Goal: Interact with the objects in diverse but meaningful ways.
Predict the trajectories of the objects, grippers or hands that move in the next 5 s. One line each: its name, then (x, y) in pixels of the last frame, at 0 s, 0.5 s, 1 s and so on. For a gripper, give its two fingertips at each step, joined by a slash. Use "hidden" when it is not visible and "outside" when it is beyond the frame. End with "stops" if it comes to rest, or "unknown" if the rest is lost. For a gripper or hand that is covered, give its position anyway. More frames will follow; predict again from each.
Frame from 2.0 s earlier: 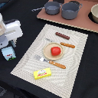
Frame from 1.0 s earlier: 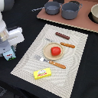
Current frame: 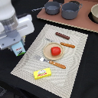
light blue milk carton: (18, 48) (29, 36) (37, 28) (41, 25) (44, 22) (46, 21) (46, 23) (45, 26) (45, 27) stops
gripper: (11, 47)/(21, 43) (22, 35)/(31, 31) (33, 27)/(40, 22) (41, 21)/(46, 16) (45, 18)/(49, 13) (44, 21)/(48, 16) (44, 23)/(48, 18) (44, 26)/(47, 22) (45, 28)/(51, 21) (46, 20)/(54, 13) (42, 24)/(50, 17)

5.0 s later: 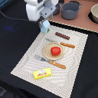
gripper: (42, 24)/(50, 17) (36, 34)/(44, 25) (32, 41)/(41, 31) (30, 45)/(41, 35) (29, 52)/(41, 41) (29, 58)/(41, 47) (28, 62)/(40, 50) (25, 65)/(35, 52) (23, 68)/(32, 54) (24, 72)/(34, 57) (29, 77)/(38, 61)

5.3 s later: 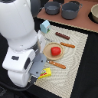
gripper: (31, 77)/(39, 61) (37, 74)/(40, 59) (42, 72)/(41, 58) (46, 78)/(44, 63) (46, 80)/(44, 66) (47, 80)/(44, 66) (46, 77)/(44, 67) (45, 76)/(44, 70) (40, 77)/(43, 70) (38, 67)/(41, 59) (43, 54)/(46, 47)

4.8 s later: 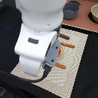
yellow butter box: hidden (43, 49) (41, 47) (39, 45) hidden hidden hidden (35, 37) hidden hidden hidden
gripper: (41, 59)/(44, 52) (45, 48)/(48, 42) (43, 44)/(45, 38) (40, 44)/(42, 39) (38, 47)/(41, 42) (35, 49)/(38, 44) (34, 46)/(38, 41) (36, 38)/(39, 33) (36, 34)/(39, 30) (31, 36)/(33, 32) (29, 38)/(32, 34)

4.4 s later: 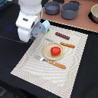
gripper: (32, 36)/(35, 32) (29, 38)/(32, 34) (29, 39)/(33, 34) (28, 41)/(35, 32) (36, 42)/(43, 32) (43, 42)/(50, 32) (46, 39)/(53, 29) (49, 39)/(54, 28) (53, 43)/(58, 32) (56, 48)/(60, 36) (57, 53)/(61, 41)

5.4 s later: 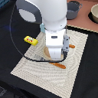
red toy tomato: hidden hidden hidden hidden (58, 50) (63, 40) (66, 26) (69, 16) (71, 6) (73, 0) hidden
gripper: (58, 55)/(59, 43) (57, 56)/(57, 44) (57, 56)/(55, 45) (57, 54)/(56, 47) (60, 54)/(59, 47) (65, 44)/(63, 37) (69, 30)/(66, 23) (72, 19)/(68, 13) (75, 8)/(71, 3) outside outside

